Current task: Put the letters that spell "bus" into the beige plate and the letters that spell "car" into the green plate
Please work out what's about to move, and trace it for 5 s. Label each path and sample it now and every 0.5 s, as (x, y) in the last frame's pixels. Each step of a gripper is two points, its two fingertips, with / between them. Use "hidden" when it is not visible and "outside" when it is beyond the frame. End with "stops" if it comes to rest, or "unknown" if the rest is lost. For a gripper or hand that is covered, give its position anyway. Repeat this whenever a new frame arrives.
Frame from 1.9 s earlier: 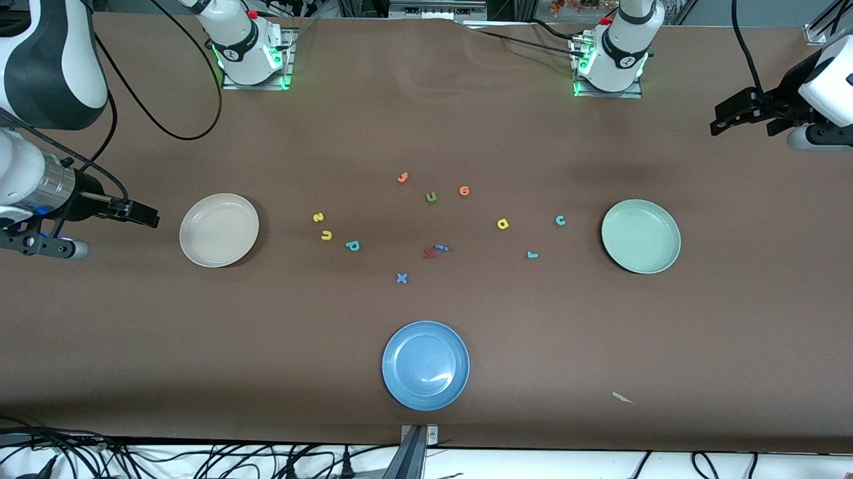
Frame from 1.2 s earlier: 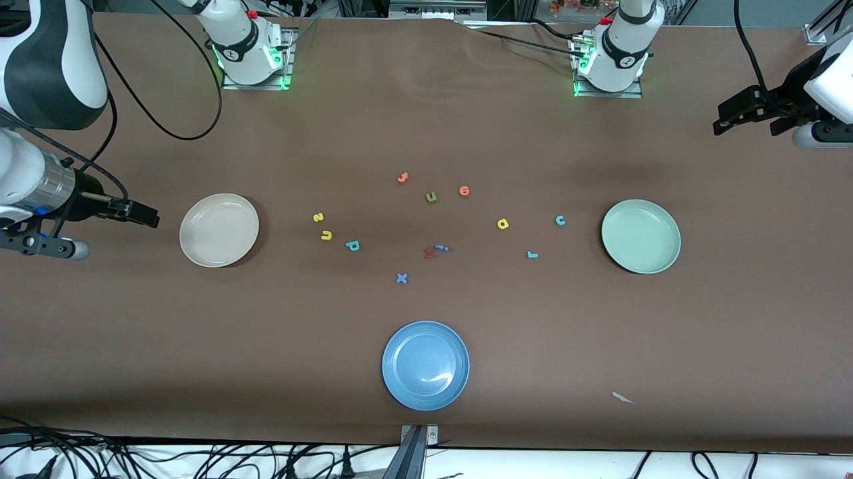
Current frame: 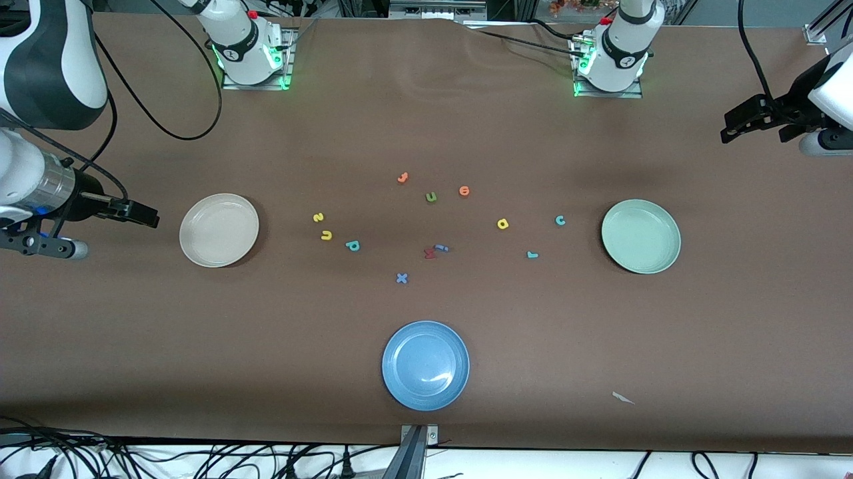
robot's right gripper: (110, 215)/(155, 223) (110, 215)/(155, 223) (110, 215)/(155, 223) (110, 215)/(155, 223) (110, 215)/(155, 223) (110, 215)/(155, 223) (110, 215)/(155, 223) (110, 215)/(155, 223) (110, 215)/(155, 223) (111, 213)/(157, 221) (144, 216)/(190, 224)

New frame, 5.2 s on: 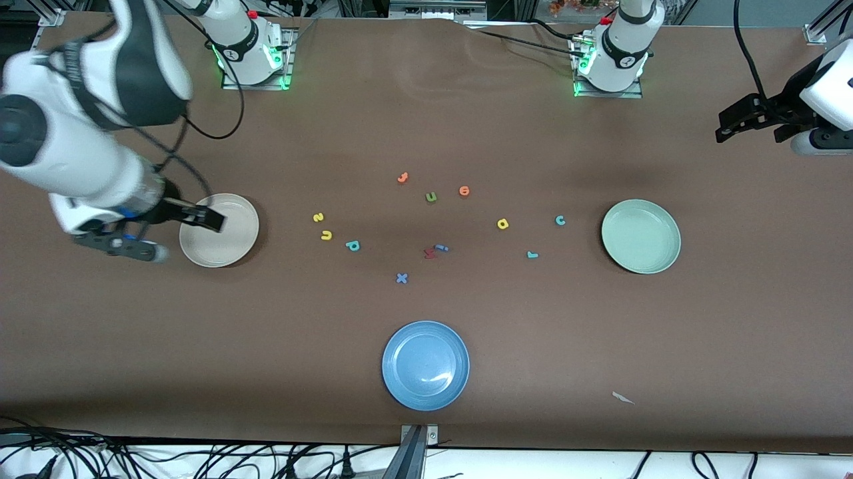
robot's left gripper: (719, 136)/(773, 136) (712, 135)/(766, 136) (713, 136)/(767, 136) (715, 138)/(769, 138) (709, 148)/(761, 148) (680, 169)/(729, 171) (632, 199)/(676, 203) (603, 217)/(642, 220) (581, 231)/(618, 234) (563, 227)/(598, 229) (552, 224)/(585, 226)
robot's right gripper: (173, 216)/(217, 227) (264, 221)/(300, 243) (324, 231)/(347, 259) (341, 235)/(361, 262) (343, 232)/(360, 255) (348, 232)/(363, 252) (351, 232)/(365, 251) (350, 233)/(364, 252) (346, 235)/(361, 254) (351, 242)/(358, 249) (349, 243)/(355, 251)

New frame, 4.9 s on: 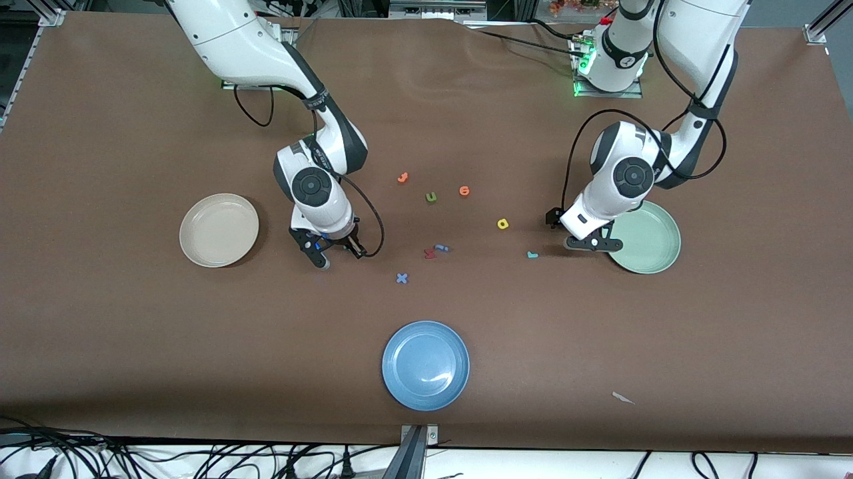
robot's left gripper: (553, 224)/(586, 227) (550, 221)/(580, 223) (551, 219)/(577, 221) (555, 220)/(570, 221) (557, 220)/(568, 221) (584, 223)/(595, 224) (621, 225)/(634, 227) (604, 224)/(628, 229) (541, 239)/(565, 246) (523, 252)/(546, 259) (519, 250)/(541, 257)
robot's right gripper: (351, 242)/(357, 249) (307, 243)/(314, 251) (219, 235)/(230, 240) (188, 228)/(198, 231) (195, 225)/(209, 228) (203, 228)/(240, 235) (274, 233)/(311, 230) (306, 237)/(339, 233) (312, 235)/(334, 232) (314, 236)/(335, 234) (319, 236)/(330, 235)

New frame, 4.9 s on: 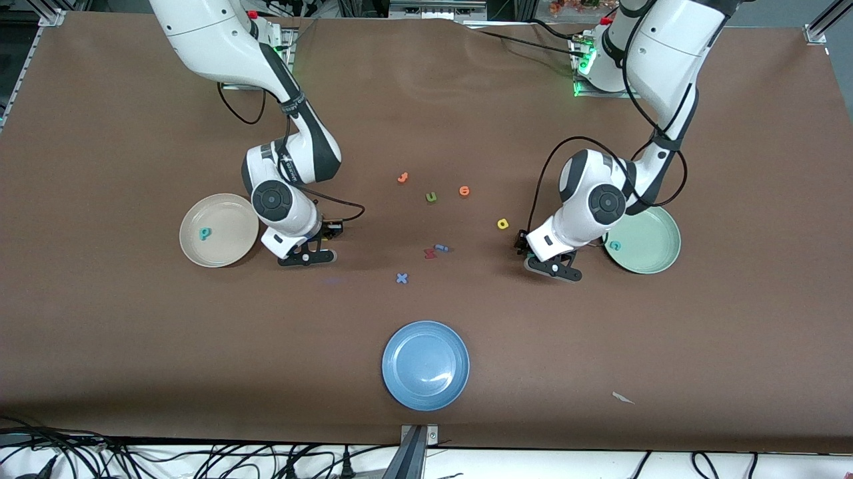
yellow letter u: (327, 236) (327, 236) hidden hidden hidden hidden (229, 229) stops
robot's left gripper: (519, 250)/(542, 257) (521, 251)/(539, 256) (523, 251)/(534, 254) (581, 248)/(593, 252) (633, 233)/(646, 237) (621, 231)/(645, 239) (540, 225)/(562, 233) (501, 219)/(524, 227) (487, 213)/(509, 221) (491, 216)/(509, 223) (496, 219)/(505, 222)
robot's right gripper: (319, 236)/(330, 235) (320, 236)/(330, 236) (265, 234)/(276, 235) (217, 227)/(227, 229) (213, 226)/(238, 228) (266, 213)/(298, 225) (302, 215)/(336, 218) (302, 221)/(334, 215) (304, 224)/(333, 218) (310, 221)/(325, 218) (313, 221)/(322, 219)

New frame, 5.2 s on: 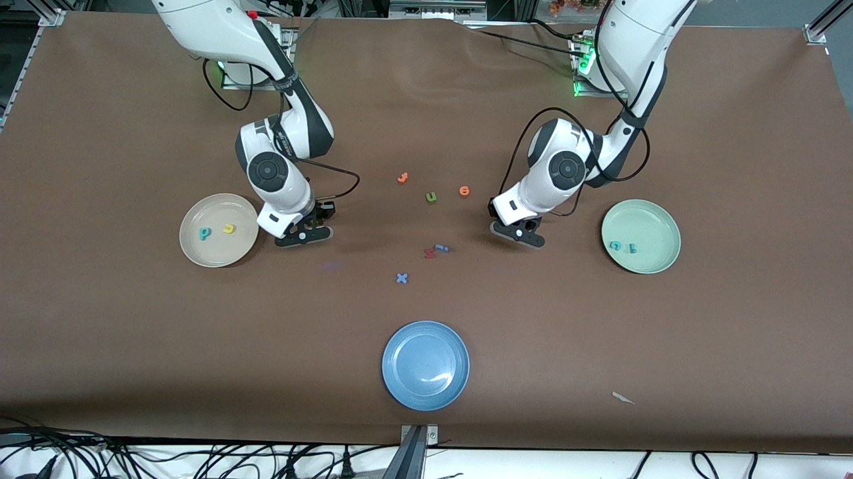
robot's left gripper: (497, 221)/(507, 224) (553, 242)/(564, 245) (643, 233)/(654, 238) (646, 220)/(681, 234) (687, 183)/(732, 200) (745, 128)/(802, 145) (744, 123)/(800, 136) (744, 115)/(801, 121) (741, 113)/(797, 118) stops
robot's right gripper: (311, 222)/(320, 221) (255, 218)/(265, 218) (220, 206)/(230, 207) (210, 210)/(233, 212) (146, 211)/(191, 216) (108, 224)/(158, 230) (110, 227)/(160, 233) (108, 233)/(156, 238) (101, 231)/(150, 236) (110, 226)/(157, 231) (110, 226)/(157, 231)

